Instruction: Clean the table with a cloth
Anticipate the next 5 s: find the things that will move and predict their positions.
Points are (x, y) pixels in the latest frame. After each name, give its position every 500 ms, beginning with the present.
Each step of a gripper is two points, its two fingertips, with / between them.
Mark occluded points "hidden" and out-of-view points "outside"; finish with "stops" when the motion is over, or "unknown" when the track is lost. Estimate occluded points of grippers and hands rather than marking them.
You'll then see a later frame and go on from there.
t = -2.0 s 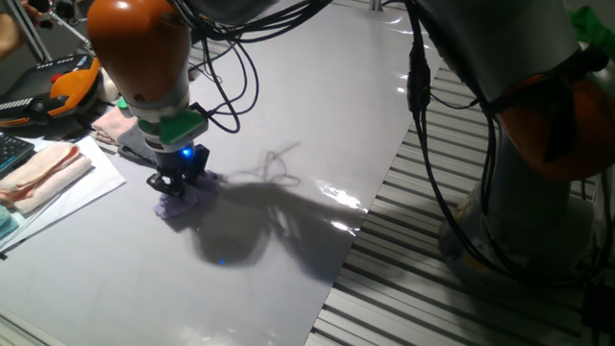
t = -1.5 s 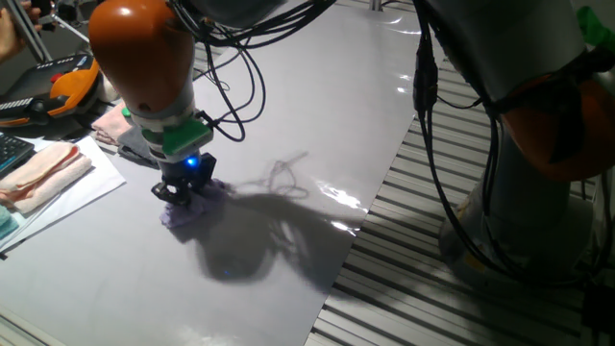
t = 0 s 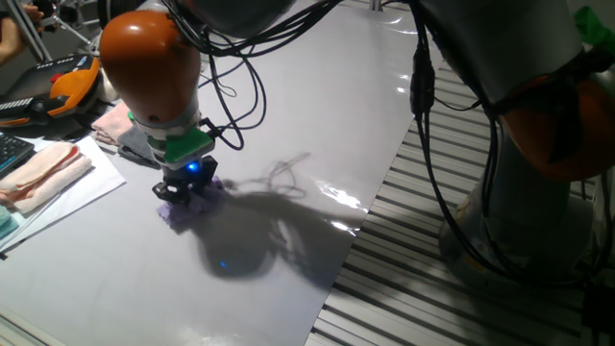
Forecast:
purple cloth: (190, 203) (192, 192) (199, 182) (210, 180) (210, 191) (201, 192) (201, 179) (205, 170) (205, 169) (205, 169) (211, 157)
gripper: (187, 202)/(195, 198) (187, 189)/(194, 185) (197, 179)/(203, 173) (209, 177)/(215, 172) (209, 191)/(216, 186) (195, 191)/(202, 186) (197, 172)/(203, 167) (201, 165)/(206, 160) (201, 165)/(207, 160) (201, 165)/(207, 160) (207, 152)/(212, 147)

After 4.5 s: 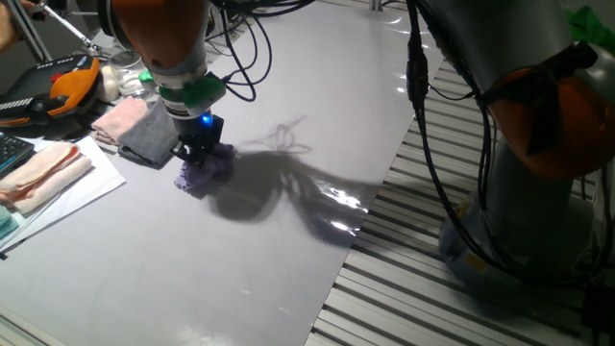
purple cloth: (205, 169) (211, 157) (219, 147) (228, 139) (236, 132) (236, 132) (238, 131) (242, 125) (250, 113) (259, 111) (263, 113)
gripper: (201, 165)/(207, 160) (206, 153)/(211, 148) (221, 139)/(225, 135) (233, 129)/(237, 124) (233, 129)/(238, 124) (233, 129)/(238, 124) (233, 129)/(238, 124) (239, 120)/(243, 116) (250, 111)/(254, 106) (257, 111)/(261, 106) (262, 112)/(265, 108)

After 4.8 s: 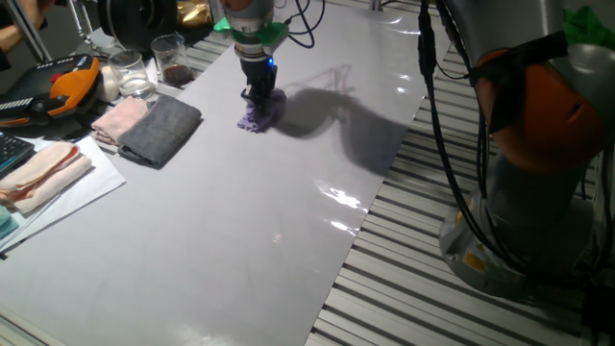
purple cloth: (261, 111) (263, 115) (257, 119) (249, 122) (247, 119) (246, 116) (246, 114) (249, 111) (256, 107) (266, 105) (266, 107)
gripper: (261, 112)/(264, 107) (262, 116)/(266, 111) (253, 122)/(258, 118) (246, 125)/(250, 121) (242, 123)/(246, 119) (243, 118)/(247, 114) (242, 115)/(246, 111) (245, 113)/(249, 109) (253, 107)/(256, 102) (263, 105)/(266, 100) (268, 111)/(272, 106)

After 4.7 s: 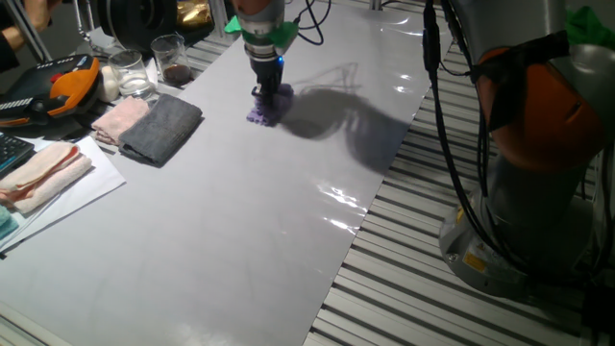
purple cloth: (270, 105) (263, 109) (257, 112) (248, 114) (243, 117) (238, 125) (239, 132) (239, 140) (239, 147) (239, 153) (236, 153)
gripper: (268, 106)/(271, 101) (266, 113)/(270, 109) (256, 113)/(260, 109) (246, 114)/(250, 111) (239, 116)/(244, 112) (236, 126)/(241, 122) (237, 132)/(242, 128) (240, 135)/(245, 131) (239, 144)/(244, 140) (236, 151)/(241, 146) (232, 153)/(237, 148)

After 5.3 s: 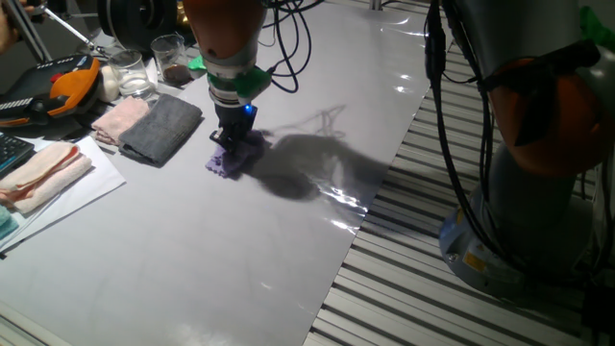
gripper: (233, 152)/(237, 148) (228, 153)/(240, 141) (228, 144)/(241, 132) (232, 132)/(239, 126) (235, 128)/(235, 128) (235, 128)/(235, 128) (235, 127)/(235, 127) (235, 113)/(235, 113) (235, 105)/(235, 105) (241, 98)/(241, 98) (243, 95)/(243, 95)

